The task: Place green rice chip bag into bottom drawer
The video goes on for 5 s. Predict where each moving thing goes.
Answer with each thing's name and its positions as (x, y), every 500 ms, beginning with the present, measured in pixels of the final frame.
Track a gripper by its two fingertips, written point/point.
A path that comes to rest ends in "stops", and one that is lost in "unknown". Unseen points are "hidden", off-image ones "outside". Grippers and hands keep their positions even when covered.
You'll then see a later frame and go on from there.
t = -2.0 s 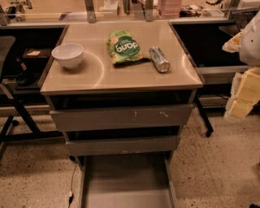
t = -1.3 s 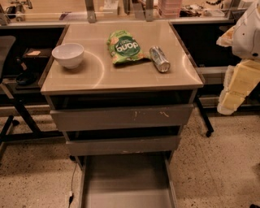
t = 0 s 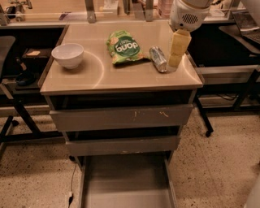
robot gripper with yellow fingers: (171, 70)/(170, 24) (162, 66)/(163, 23) (153, 63)/(156, 22) (145, 60)/(149, 22) (139, 60)/(144, 22) (133, 59)/(138, 23) (130, 61)/(136, 25) (129, 63)/(135, 28) (126, 67)/(132, 32) (125, 69)/(130, 35) (124, 71)/(129, 37)

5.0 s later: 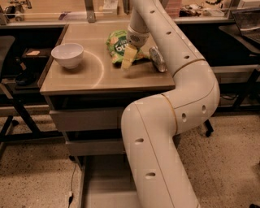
green rice chip bag: (126, 48) (125, 48) (124, 48) (124, 48) (124, 48) (125, 49) (126, 49) (122, 50) (123, 52) (125, 55) (124, 61)
robot gripper with yellow fingers: (124, 71)/(129, 37) (126, 70)/(130, 39) (128, 63)/(130, 47) (129, 59)/(130, 51) (129, 59)/(130, 52) (129, 53)/(130, 48) (129, 52)/(130, 47) (125, 52)/(126, 47) (124, 47)/(124, 43) (124, 43)/(123, 40) (123, 48)/(122, 44)

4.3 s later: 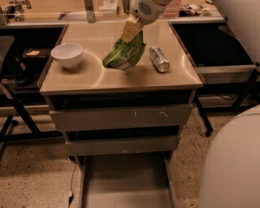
green rice chip bag: (126, 53) (124, 59) (123, 64) (123, 75) (123, 82) (125, 89) (132, 110) (136, 124) (135, 134) (132, 149) (128, 165)
robot gripper with yellow fingers: (124, 42)/(123, 39) (123, 46)/(123, 43) (123, 51)/(122, 47) (122, 61)/(121, 57) (122, 69)/(121, 65) (125, 77)/(123, 73) (132, 99)/(131, 95) (137, 113)/(136, 109) (136, 123)/(135, 120) (135, 139)/(133, 136) (131, 156)/(130, 153)

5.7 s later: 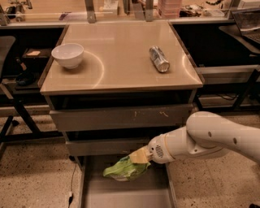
green rice chip bag: (127, 169) (127, 173) (127, 178) (126, 178) (124, 180) (122, 181) (120, 183) (116, 186) (113, 187) (114, 183) (113, 183)
robot gripper with yellow fingers: (131, 160)/(130, 156) (132, 166)/(131, 163) (132, 172)/(131, 169) (131, 172)/(130, 169) (129, 174)/(128, 171) (127, 176)/(126, 173) (125, 178)/(124, 175) (121, 181)/(121, 178) (117, 182)/(117, 180) (119, 179)/(119, 176) (119, 179)/(118, 176)

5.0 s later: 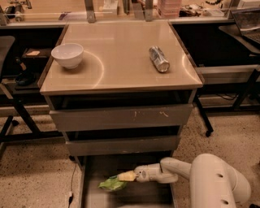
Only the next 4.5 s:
green rice chip bag: (113, 183) (113, 183) (115, 184) (121, 195) stops
robot gripper with yellow fingers: (119, 179)/(118, 176) (119, 179)/(118, 176) (117, 179)/(118, 176) (120, 180)/(125, 171) (119, 180)/(124, 171) (125, 177)/(129, 170) (135, 174)/(141, 168) (141, 181)/(148, 174) (146, 181)/(154, 175) (171, 191)/(179, 193)

